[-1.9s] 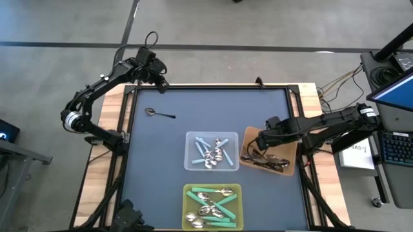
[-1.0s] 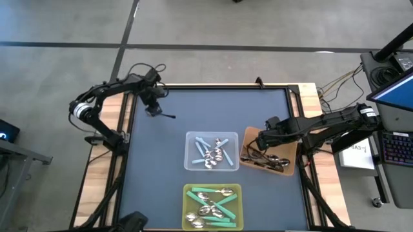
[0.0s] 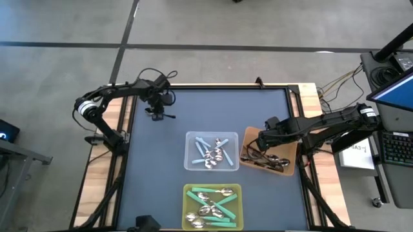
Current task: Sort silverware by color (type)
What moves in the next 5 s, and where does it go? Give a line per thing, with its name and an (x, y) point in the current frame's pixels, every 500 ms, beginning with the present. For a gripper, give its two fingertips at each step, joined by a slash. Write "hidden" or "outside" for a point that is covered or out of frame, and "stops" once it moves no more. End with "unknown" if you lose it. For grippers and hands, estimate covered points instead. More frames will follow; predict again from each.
metal spoon with black handle: (159, 113) (159, 114) (160, 114) (166, 112) (189, 105) (205, 103) (208, 105) (204, 105) (202, 105) (203, 107) (204, 108)
robot's left gripper: (163, 108)/(163, 111) (161, 111)/(161, 114) (159, 114)/(159, 117) (165, 116)/(165, 116) (190, 104)/(190, 104) (207, 103)/(207, 103) (209, 104)/(209, 104) (205, 104)/(205, 104) (203, 105)/(203, 105) (204, 106)/(204, 106) (206, 109)/(206, 109)
robot's right gripper: (269, 140)/(274, 138) (269, 137)/(273, 135) (269, 137)/(273, 135) (267, 137)/(271, 135) (265, 141)/(268, 140) (237, 124)/(241, 123) (234, 105)/(238, 106) (220, 99)/(222, 101) (210, 98)/(214, 99) (207, 96)/(211, 96) (207, 96)/(211, 97)

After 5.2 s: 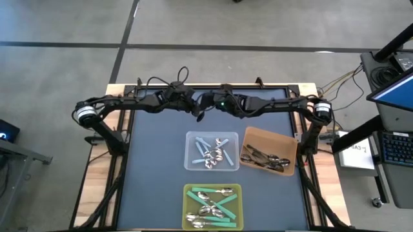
metal spoon with black handle: (205, 108) (206, 109) (206, 108) (208, 111) (236, 114) (273, 143) stops
robot's left gripper: (206, 109)/(206, 109) (206, 108)/(206, 108) (207, 107)/(207, 107) (210, 105)/(211, 106) (203, 110)/(205, 113) (199, 107)/(201, 110) (198, 107)/(200, 110) (199, 107)/(201, 108) (199, 103)/(200, 105) (175, 106)/(177, 109) (175, 121)/(176, 123)
robot's right gripper: (208, 94)/(211, 95) (209, 90)/(213, 91) (210, 91)/(211, 91) (210, 94)/(210, 94) (231, 96)/(231, 96) (262, 129)/(262, 129) (264, 138)/(264, 138) (270, 141)/(272, 138) (258, 139)/(260, 136) (258, 143)/(259, 140) (255, 140)/(256, 138)

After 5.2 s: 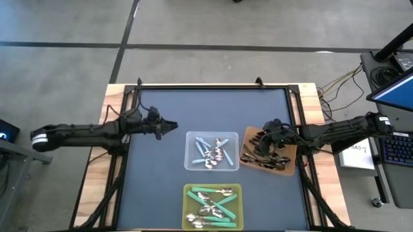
robot's left gripper: (177, 123)/(178, 125) (177, 129)/(178, 130) (177, 131)/(178, 133) (175, 135)/(176, 137) (170, 136)/(171, 138) (169, 136)/(169, 138) (164, 126)/(165, 128) (161, 117)/(162, 120) stops

